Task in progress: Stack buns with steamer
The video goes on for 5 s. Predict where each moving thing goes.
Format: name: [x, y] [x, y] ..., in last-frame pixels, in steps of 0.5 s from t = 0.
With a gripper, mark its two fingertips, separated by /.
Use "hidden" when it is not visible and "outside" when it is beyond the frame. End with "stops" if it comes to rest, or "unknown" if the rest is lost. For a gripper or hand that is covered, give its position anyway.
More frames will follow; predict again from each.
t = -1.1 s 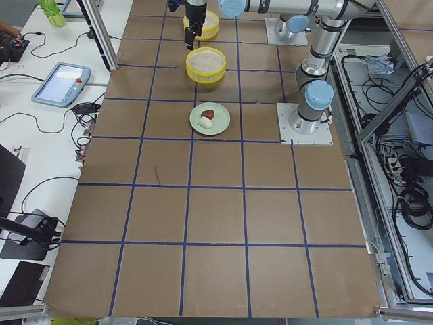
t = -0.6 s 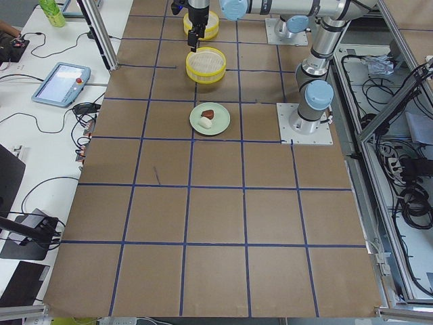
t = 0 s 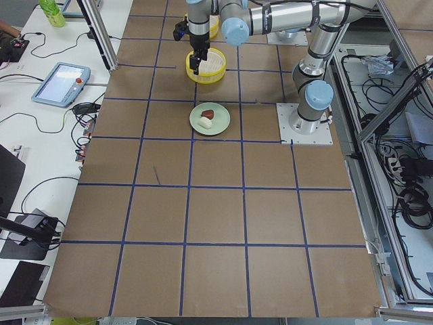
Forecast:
white bun: [205, 123] [205, 123] [205, 123] [205, 123] [204, 120] [202, 110] [199, 100] [198, 85] [198, 65] [199, 62] [200, 66]
yellow steamer basket: [201, 24] [201, 24] [201, 24] [201, 24] [201, 22] [202, 15] [204, 8] [204, 4] [204, 4] [203, 9] [201, 17]
robot's left gripper: [197, 74]/[204, 61] [195, 114]/[201, 102] [198, 127]/[203, 114] [202, 128]/[204, 119] [203, 126]/[204, 121] [202, 121]/[202, 121] [200, 113]/[200, 113] [195, 73]/[195, 73] [197, 55]/[197, 55] [201, 58]/[200, 49] [190, 79]/[192, 66]
robot's right gripper: outside outside [199, 11]/[197, 4] [202, 18]/[201, 12] [202, 16]/[201, 15] [200, 14]/[200, 13] outside outside outside outside [200, 10]/[199, 9]

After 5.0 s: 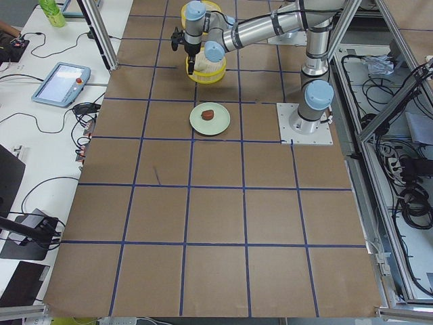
brown bun: [208, 114] [208, 114] [207, 114] [204, 111] [200, 97] [197, 83] [197, 68] [197, 52] [197, 54] [198, 58] [198, 58]
yellow steamer basket: [201, 17] [201, 38] [202, 49] [204, 52] [205, 54] stops
robot's left gripper: [190, 79]/[192, 66] [201, 115]/[203, 101] [208, 122]/[209, 110] [205, 115]/[205, 113] [200, 104]/[200, 102] [197, 85]/[197, 84] [197, 71]/[197, 70] [198, 50]/[197, 48] [199, 53]/[196, 43] [198, 55]/[195, 42] [193, 60]/[195, 48]
robot's right gripper: [200, 10]/[199, 9] [200, 30]/[200, 29] [203, 40]/[203, 39] [204, 41]/[204, 40] [204, 42]/[204, 41] [205, 43]/[205, 42] [206, 46]/[206, 41] [204, 30]/[204, 21] outside outside outside

